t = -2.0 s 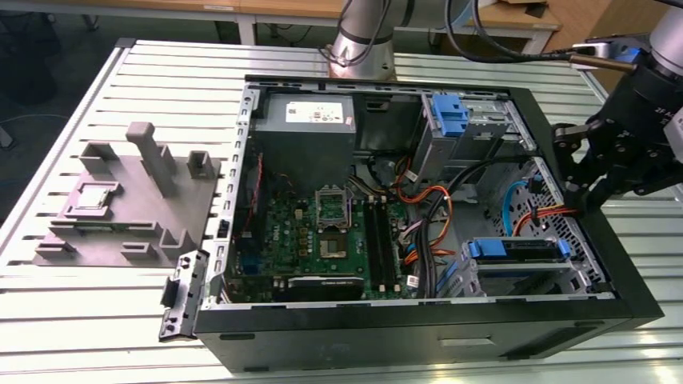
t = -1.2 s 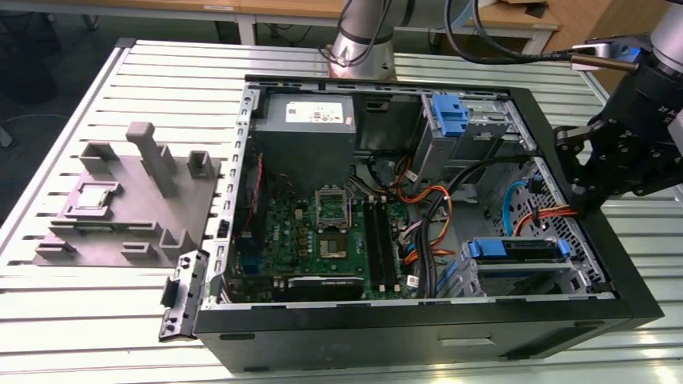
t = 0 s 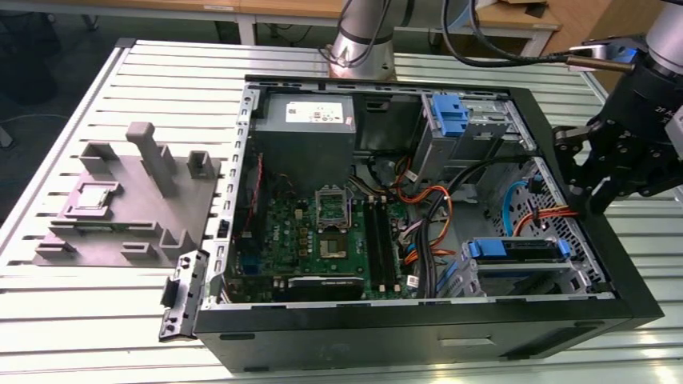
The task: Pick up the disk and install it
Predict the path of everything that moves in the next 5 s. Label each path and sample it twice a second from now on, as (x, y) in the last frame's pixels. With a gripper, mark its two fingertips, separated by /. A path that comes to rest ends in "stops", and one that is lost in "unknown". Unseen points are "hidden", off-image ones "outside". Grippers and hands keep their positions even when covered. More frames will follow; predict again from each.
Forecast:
gripper: (576, 206)/(596, 210) (580, 207)/(594, 209) (582, 207)/(593, 209) (586, 207)/(592, 208) (586, 206)/(593, 207) (582, 207)/(596, 209) (583, 207)/(597, 209) (584, 208)/(599, 209) (588, 208)/(595, 209) (592, 205)/(599, 206) (582, 205)/(589, 206)

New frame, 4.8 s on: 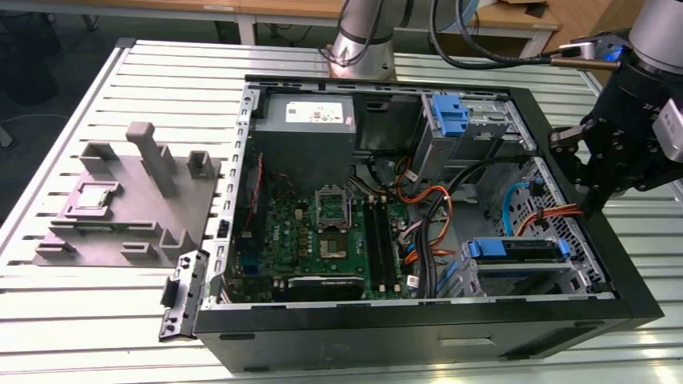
orange power cable with black connector: (552, 212) (548, 212) (546, 212) (546, 212) (544, 213) (542, 213) (540, 213) stops
gripper: (587, 205)/(594, 206) (580, 205)/(586, 206) (579, 205)/(586, 206) (579, 205)/(586, 206) (579, 207)/(586, 209) (570, 208)/(577, 209) (570, 210)/(577, 212) (569, 213)/(576, 215) (568, 215)/(575, 217) (567, 217)/(574, 220) (566, 219)/(572, 222)

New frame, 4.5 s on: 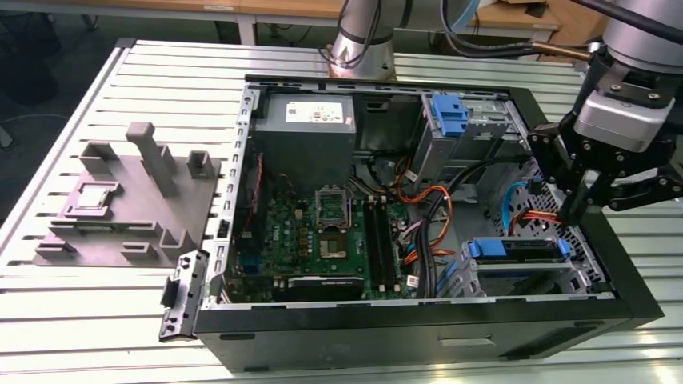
gripper: (567, 217)/(574, 220) (566, 219)/(572, 222) (566, 219)/(572, 222) (565, 219)/(571, 223) (564, 221)/(570, 225) (561, 221)/(567, 224) (559, 221)/(564, 225) (555, 224)/(561, 228) (552, 226)/(557, 230) stops

